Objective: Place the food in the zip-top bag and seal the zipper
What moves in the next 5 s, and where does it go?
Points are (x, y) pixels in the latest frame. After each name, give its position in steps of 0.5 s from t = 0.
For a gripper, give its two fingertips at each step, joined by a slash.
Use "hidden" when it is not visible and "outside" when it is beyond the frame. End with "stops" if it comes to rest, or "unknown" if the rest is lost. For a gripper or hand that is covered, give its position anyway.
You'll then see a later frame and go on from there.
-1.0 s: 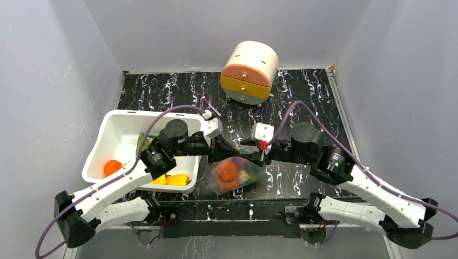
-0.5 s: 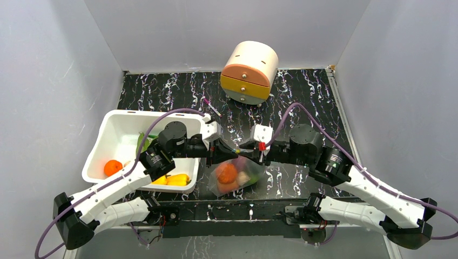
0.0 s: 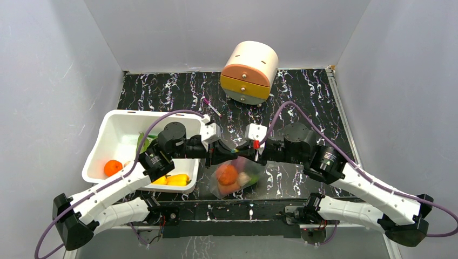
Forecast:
robot's left gripper: (238, 157)/(238, 157) (232, 160)/(232, 160) (231, 161)/(231, 161) (234, 156)/(234, 163) (237, 161)/(237, 161) (235, 153)/(235, 153) (233, 146)/(233, 146) (229, 142)/(230, 143) (228, 131)/(235, 147) (232, 138)/(232, 159) (238, 150)/(235, 162)
robot's right gripper: (236, 151)/(236, 151) (238, 157)/(238, 157) (240, 159)/(240, 159) (242, 161)/(242, 160) (238, 162)/(238, 162) (241, 157)/(241, 157) (251, 156)/(251, 155) (255, 157)/(255, 157) (246, 148)/(246, 148) (249, 155)/(249, 155) (246, 160)/(246, 160)

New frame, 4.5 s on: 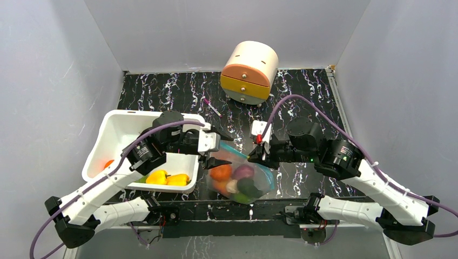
clear zip-top bag of toy food: (242, 174) (244, 174) (246, 174) (249, 174) (254, 171) (253, 165) (254, 163) (257, 161) (255, 160) (253, 159) (256, 150)
robot's left gripper: (234, 142)/(233, 161) (237, 157)/(237, 158) (235, 154)/(235, 154) (233, 153)/(233, 153) (231, 152)/(231, 152) (227, 145)/(227, 145) (226, 145)/(226, 145) (231, 145)/(232, 149) (226, 130)/(235, 151) (215, 122)/(230, 139) (208, 125)/(225, 139)
robot's right gripper: (248, 158)/(248, 158) (246, 161)/(246, 160) (249, 157)/(249, 157) (263, 159)/(263, 159) (278, 157)/(278, 157) (286, 148)/(286, 148) (287, 137)/(287, 137) (286, 156)/(286, 156) (278, 143)/(278, 143) (286, 139)/(286, 139) (303, 136)/(303, 136)

